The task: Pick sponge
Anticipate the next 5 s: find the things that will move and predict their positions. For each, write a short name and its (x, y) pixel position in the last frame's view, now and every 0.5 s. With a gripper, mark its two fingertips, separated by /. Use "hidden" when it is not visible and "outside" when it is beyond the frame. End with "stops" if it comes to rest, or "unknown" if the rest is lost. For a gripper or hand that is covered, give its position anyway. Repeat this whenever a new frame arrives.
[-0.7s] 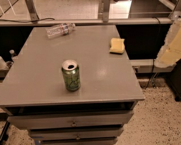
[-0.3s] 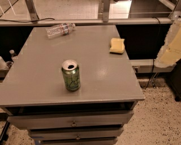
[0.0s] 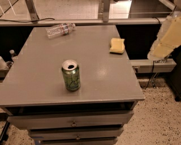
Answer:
yellow sponge: (117, 46) (117, 46) (117, 46) (117, 46) (117, 46) (117, 46) (117, 46) (116, 46) (112, 43) (105, 37) (92, 26)
robot gripper with yellow fingers: (152, 59)/(150, 56) (134, 52)/(132, 50) (125, 51)/(123, 49) (121, 53)/(121, 50) (121, 54)/(121, 51) (117, 56)/(117, 54) (115, 56)/(116, 53) (115, 54)/(116, 50) (113, 51)/(115, 47) (107, 46)/(109, 41) (95, 35)/(96, 31)

